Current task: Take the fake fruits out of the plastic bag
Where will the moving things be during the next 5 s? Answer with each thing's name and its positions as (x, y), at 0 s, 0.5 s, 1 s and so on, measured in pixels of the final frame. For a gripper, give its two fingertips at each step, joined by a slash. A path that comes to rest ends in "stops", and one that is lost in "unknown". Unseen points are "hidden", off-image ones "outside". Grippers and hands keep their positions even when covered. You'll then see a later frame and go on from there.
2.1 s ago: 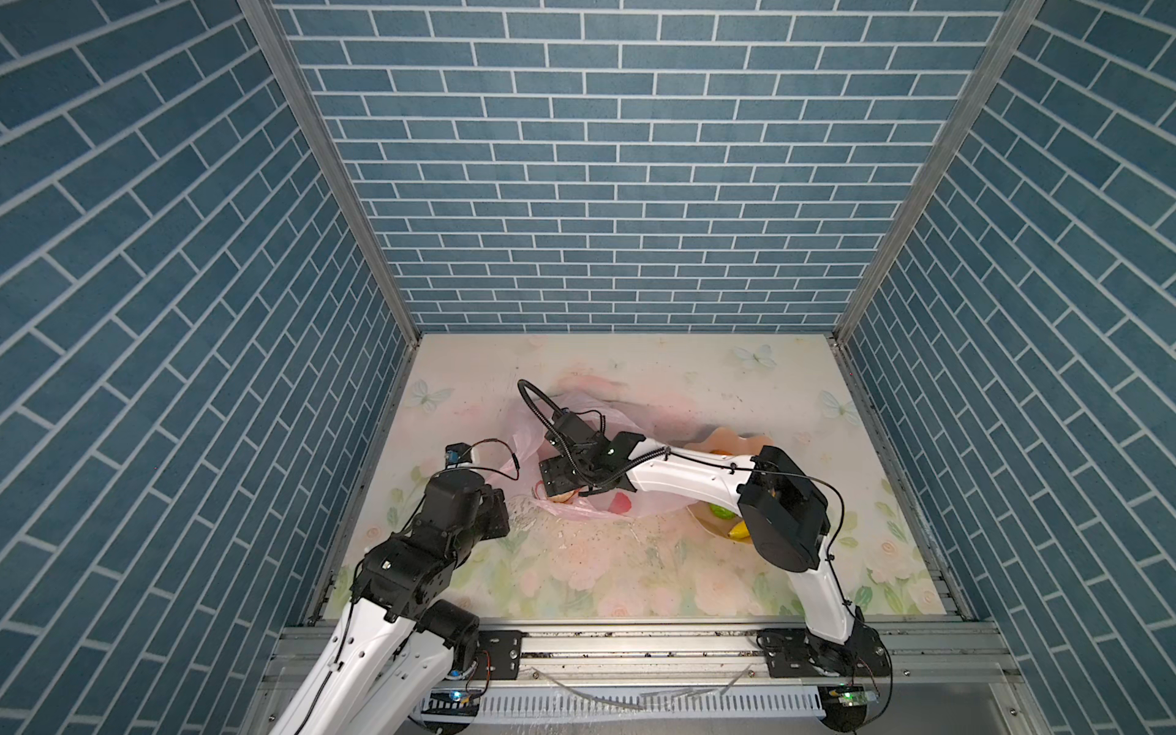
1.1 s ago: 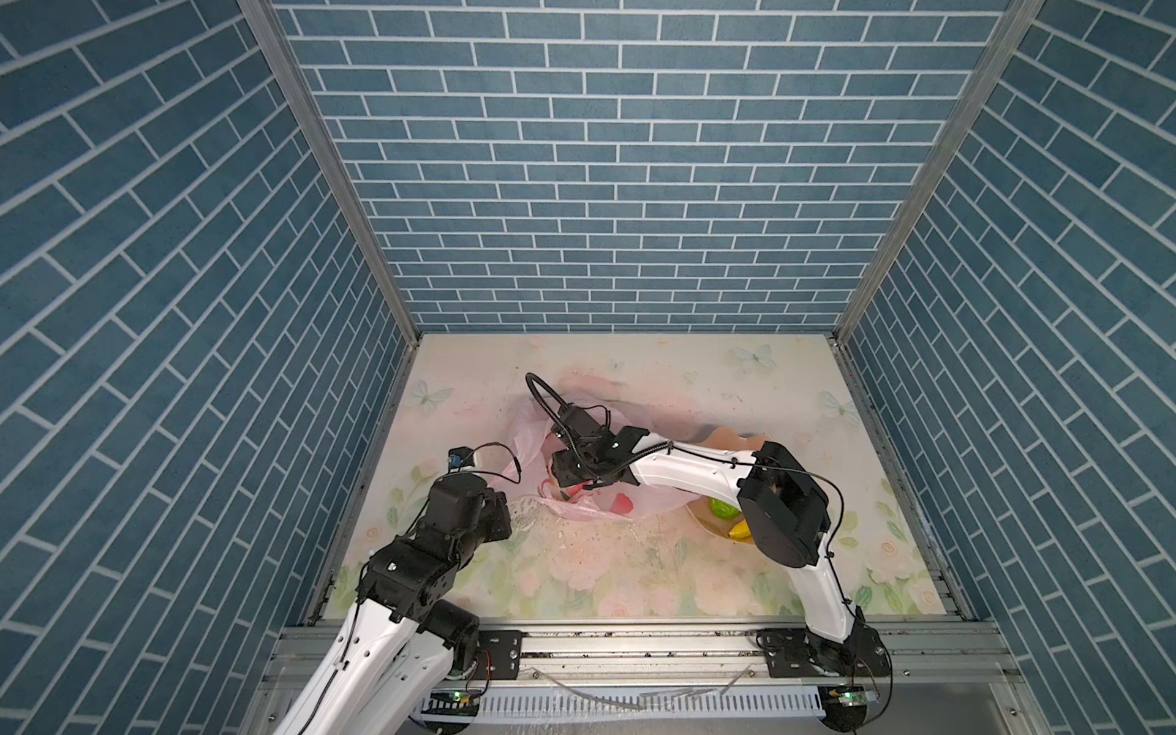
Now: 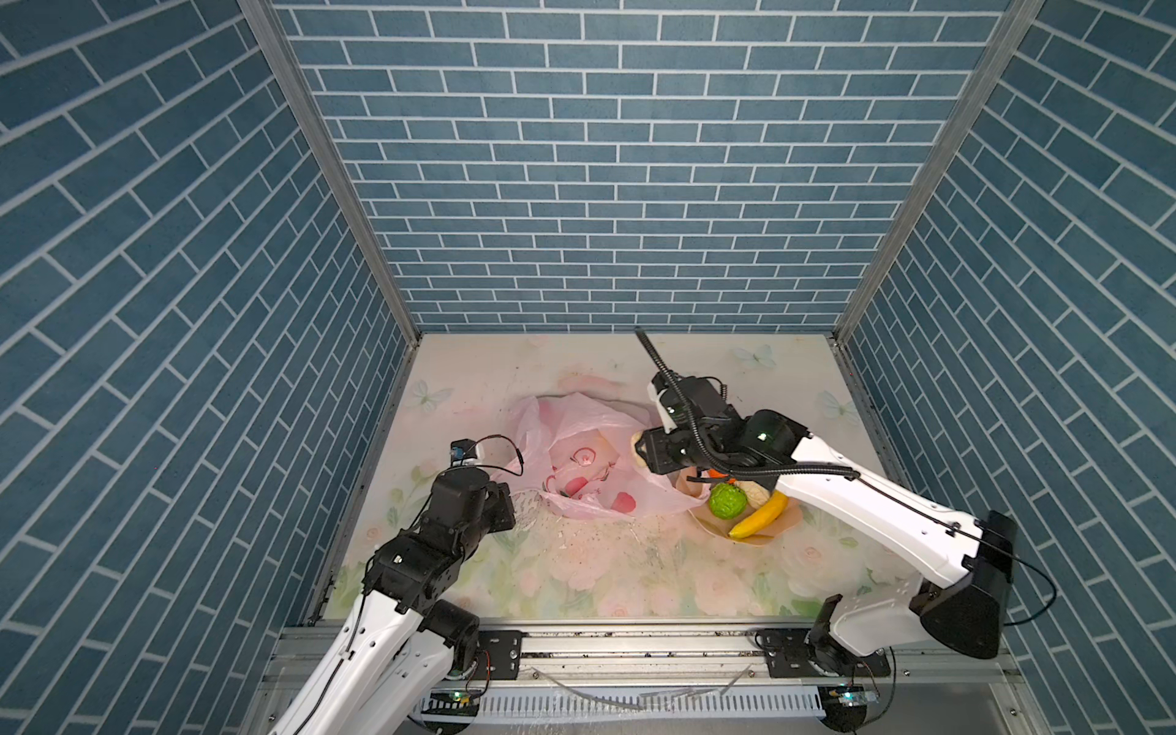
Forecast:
beige round fake fruit: (643, 447) (741, 439) (750, 453) stops
robot's left gripper: (502, 489)/(502, 489) (501, 487)/(502, 487) (502, 486)/(502, 486) (502, 487)/(503, 487) (502, 486)/(503, 486) (502, 484)/(503, 484) (505, 475)/(505, 475) (516, 462)/(516, 462) (516, 460)/(516, 460) (513, 464)/(513, 464) (509, 479)/(509, 479)
robot's right gripper: (638, 447)/(661, 440) (726, 434)/(750, 435) (740, 447)/(762, 451) (740, 447)/(762, 452) (739, 449)/(761, 453) (735, 449)/(766, 455) (738, 443)/(774, 450) (712, 440)/(744, 439) (611, 445)/(633, 436) (575, 461)/(588, 457) (579, 447)/(596, 445)

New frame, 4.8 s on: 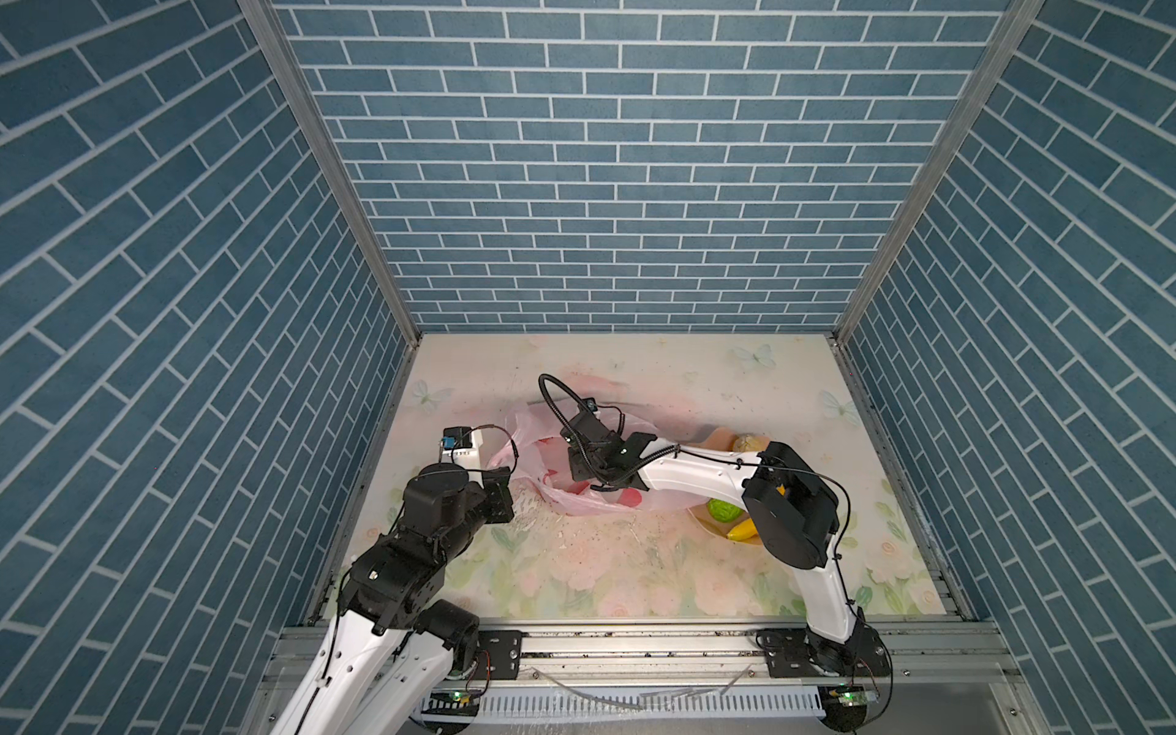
robot's left gripper: (509, 470)/(509, 470) (513, 491)/(514, 491) (521, 502)/(521, 502) (521, 500)/(522, 500) (519, 502)/(520, 502) (518, 504)/(519, 504) (521, 507)/(521, 507) stops
robot's right gripper: (577, 455)/(590, 452) (584, 436)/(611, 434) (589, 422)/(617, 421) (579, 437)/(601, 436) (591, 434)/(613, 433) (598, 433)/(626, 432) (595, 423)/(627, 424) (593, 407)/(625, 411) (599, 404)/(629, 410) stops

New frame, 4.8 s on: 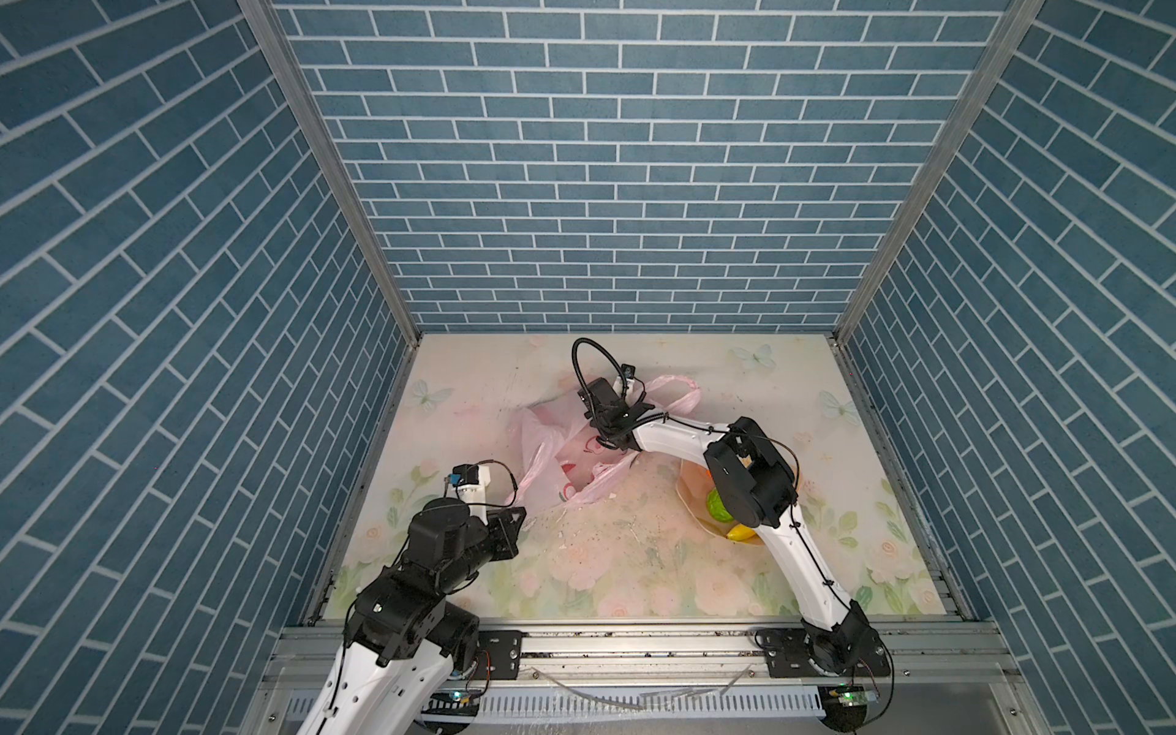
pink plastic bag: (590, 439) (592, 439) (595, 439) (598, 439) (601, 439) (604, 439) (604, 440) (603, 441) (598, 446) (588, 460) (577, 473)
yellow fake lemon: hidden hidden hidden hidden (590, 419) (600, 427) (636, 428) (685, 432) (714, 438) (712, 449) (710, 461)
robot's left gripper: (525, 512)/(525, 512) (526, 507)/(527, 507) (529, 499)/(530, 499) (528, 492)/(529, 492) (523, 483)/(524, 482) (521, 478)/(521, 478) (520, 478)/(520, 478) (516, 479)/(516, 479) (510, 474)/(510, 474) (495, 478)/(496, 478) (474, 482)/(474, 482)
robot's right gripper: (604, 404)/(626, 410) (605, 405)/(626, 410) (598, 409)/(620, 414) (585, 414)/(607, 416) (576, 423)/(599, 422) (585, 441)/(608, 437) (627, 432)/(652, 426) (694, 428)/(720, 426) (703, 457)/(729, 455) (703, 472)/(729, 469) (700, 473)/(726, 471)

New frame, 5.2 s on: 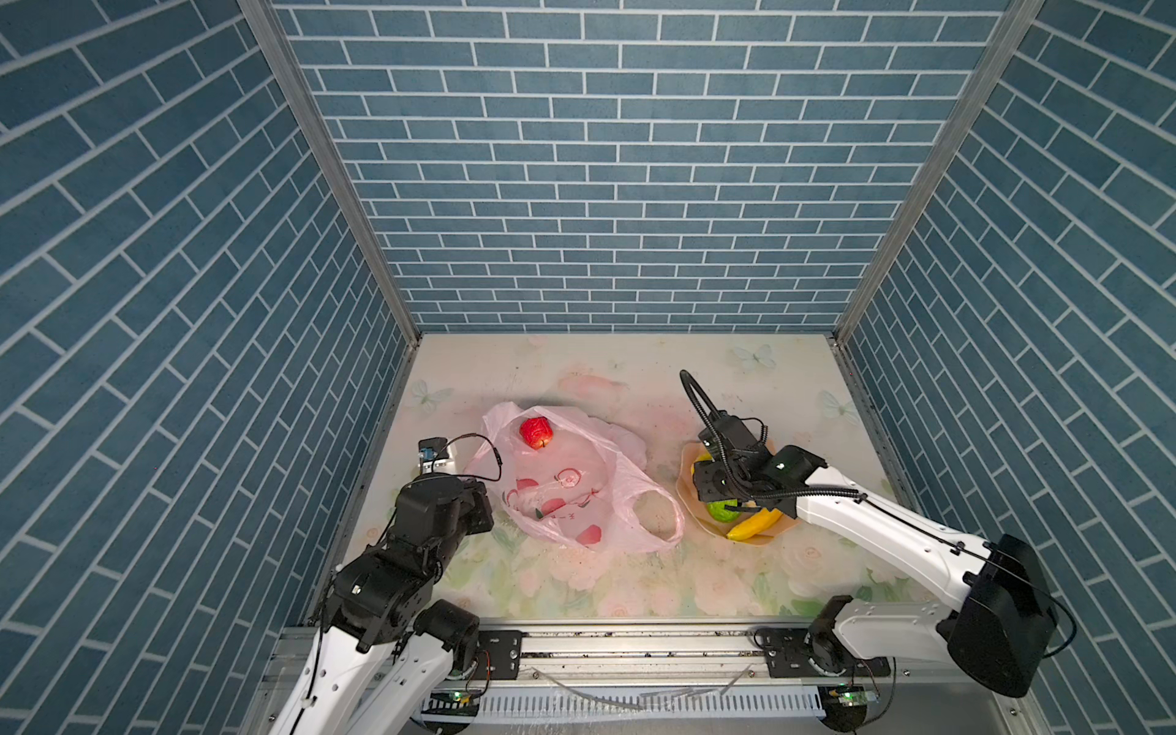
yellow fake lemon: (707, 465) (704, 483) stops
robot's left gripper: (475, 482)/(476, 482) (484, 485)/(485, 485) (486, 485)/(487, 485) (487, 485)/(487, 485) (487, 485)/(488, 485) (490, 481)/(491, 481) (500, 476)/(500, 476) (499, 478)/(500, 478) (503, 469)/(504, 469) (501, 459)/(502, 459) (495, 469)/(496, 469)
robot's right gripper: (696, 479)/(721, 476) (692, 488)/(716, 486) (691, 490)/(715, 488) (689, 490)/(716, 487) (687, 490)/(719, 487) (692, 490)/(726, 486) (690, 461)/(710, 456) (634, 430)/(637, 428) (566, 465)/(567, 464) (555, 493)/(555, 492) (545, 480)/(547, 478)

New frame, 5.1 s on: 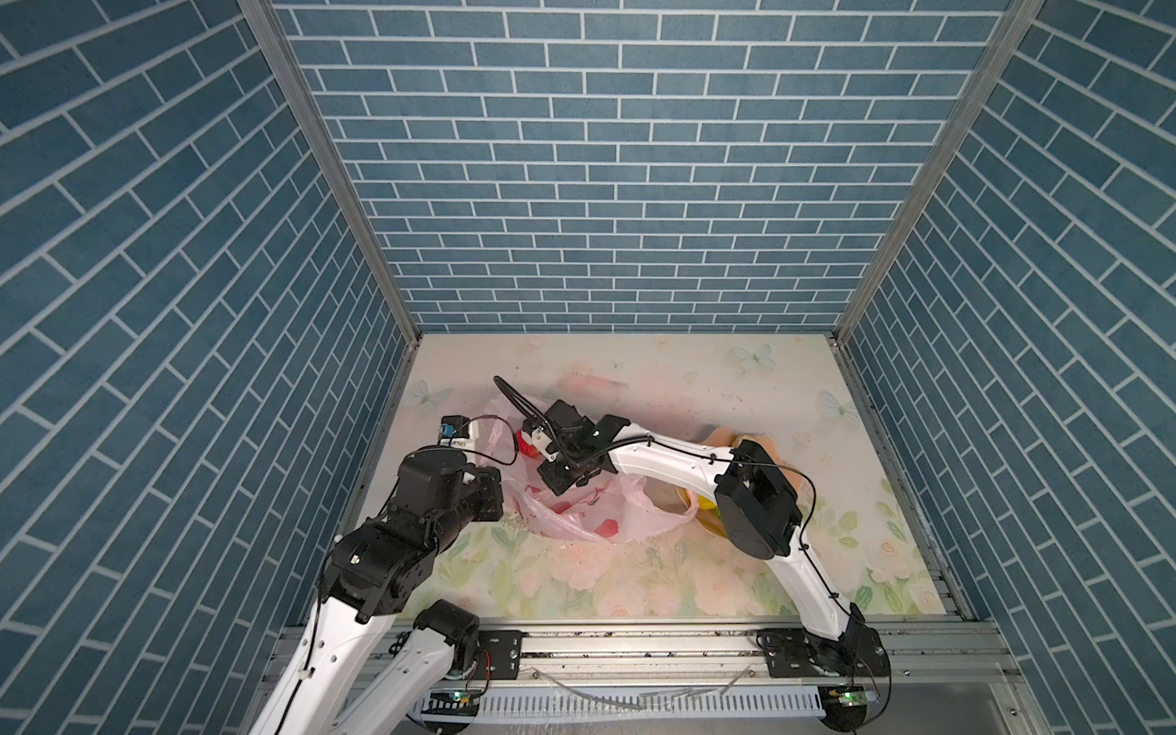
pink plastic bag: (581, 474) (577, 469) (577, 463) (573, 460) (568, 458) (565, 456) (562, 447) (559, 441) (559, 441) (567, 444) (572, 445)
red fake apple: (529, 441) (527, 437) (526, 432) (524, 425) (522, 417) (520, 418) (522, 423) stops
robot's left gripper: (495, 471)/(495, 471) (498, 490)/(499, 490) (506, 499)/(508, 498) (495, 493)/(525, 487) (495, 480)/(510, 477) (500, 478)/(503, 477) (501, 484)/(503, 484) (505, 488)/(506, 488) (509, 489)/(510, 489) (509, 481)/(510, 481) (512, 480)/(513, 480)
robot's right gripper: (546, 479)/(548, 477) (534, 464)/(543, 459) (508, 451)/(537, 440) (506, 449)/(534, 440) (507, 451)/(534, 442) (508, 445)/(538, 439) (501, 425)/(532, 421) (495, 426)/(526, 422) (497, 429)/(518, 426) (539, 427)/(559, 426) (552, 426)/(575, 425)

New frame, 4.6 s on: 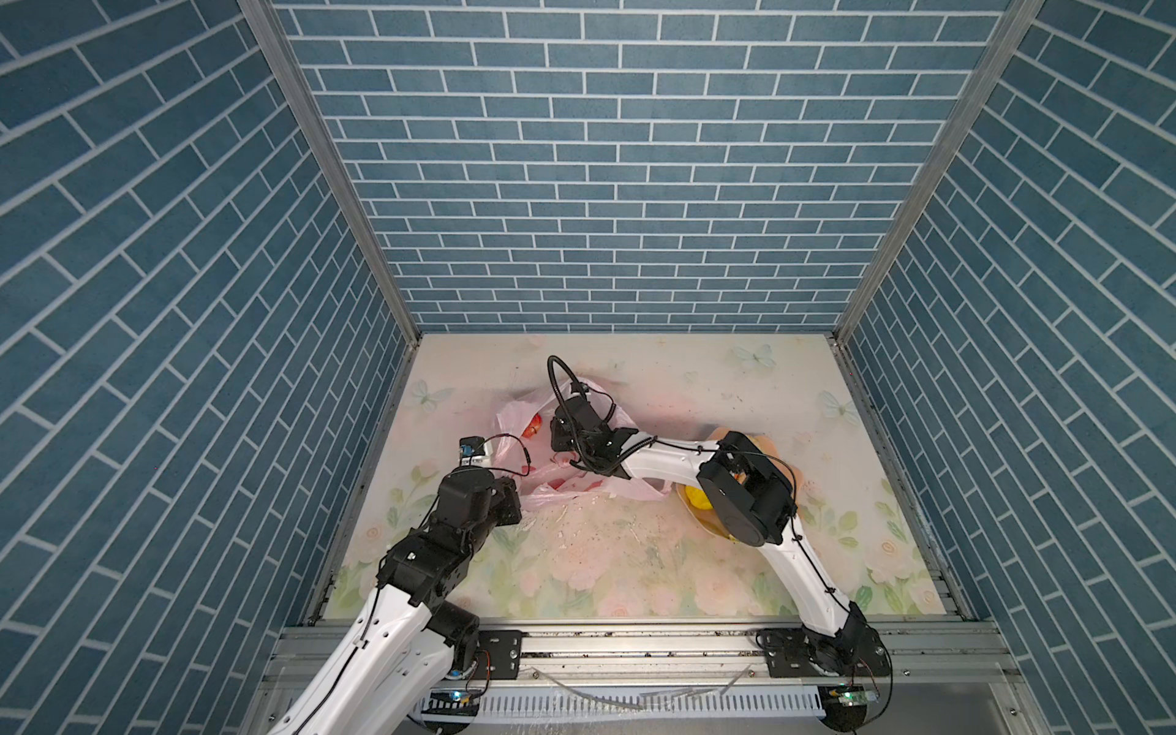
robot's left gripper: (508, 481)/(509, 480) (516, 480)/(517, 480) (526, 468)/(527, 468) (533, 467)/(535, 467) (542, 468)/(542, 468) (545, 467)/(546, 467) (549, 466)/(550, 466) (550, 467)/(551, 467) (549, 467)/(550, 467) (542, 469)/(543, 469) (530, 473)/(531, 473)
robot's right gripper: (549, 424)/(568, 423) (547, 429)/(571, 428) (535, 453)/(554, 447) (514, 446)/(544, 437) (505, 439)/(537, 431) (496, 438)/(526, 429) (493, 444)/(522, 435) (496, 440)/(520, 434) (498, 437)/(521, 433) (509, 436)/(530, 432) (524, 437)/(545, 432)

